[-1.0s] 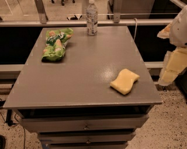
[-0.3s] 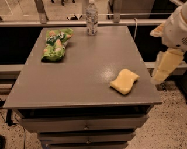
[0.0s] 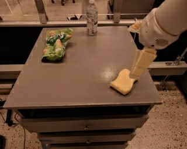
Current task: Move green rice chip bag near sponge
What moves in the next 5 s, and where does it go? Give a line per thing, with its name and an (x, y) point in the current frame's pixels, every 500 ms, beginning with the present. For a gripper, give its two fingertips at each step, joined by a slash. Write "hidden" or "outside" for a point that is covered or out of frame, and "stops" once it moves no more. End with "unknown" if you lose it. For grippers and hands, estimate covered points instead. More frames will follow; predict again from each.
green rice chip bag: (56, 45) (56, 45) (56, 45) (56, 45) (56, 45) (56, 45) (56, 45) (54, 42) (50, 40) (53, 40) (60, 39)
robot gripper: (132, 77)/(129, 29) (107, 69)/(103, 24) (98, 67)/(94, 22) (89, 67)/(85, 23) (76, 66)/(73, 26) (67, 64)/(66, 27) (59, 62)/(61, 27) (55, 56)/(57, 33) (54, 52)/(55, 39) (56, 51)/(57, 39) (62, 49)/(63, 38)

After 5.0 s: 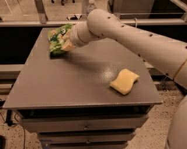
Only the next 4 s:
green rice chip bag: (60, 39) (75, 37) (90, 36) (104, 40) (116, 47) (123, 50) (127, 50) (128, 51) (129, 53)
robot gripper: (62, 49)/(63, 38) (77, 46)/(78, 35) (91, 43)/(93, 33) (106, 48)/(108, 37) (120, 54)/(122, 43) (128, 57)/(129, 46) (132, 59)/(133, 49) (135, 62)/(134, 46) (138, 71)/(134, 39)

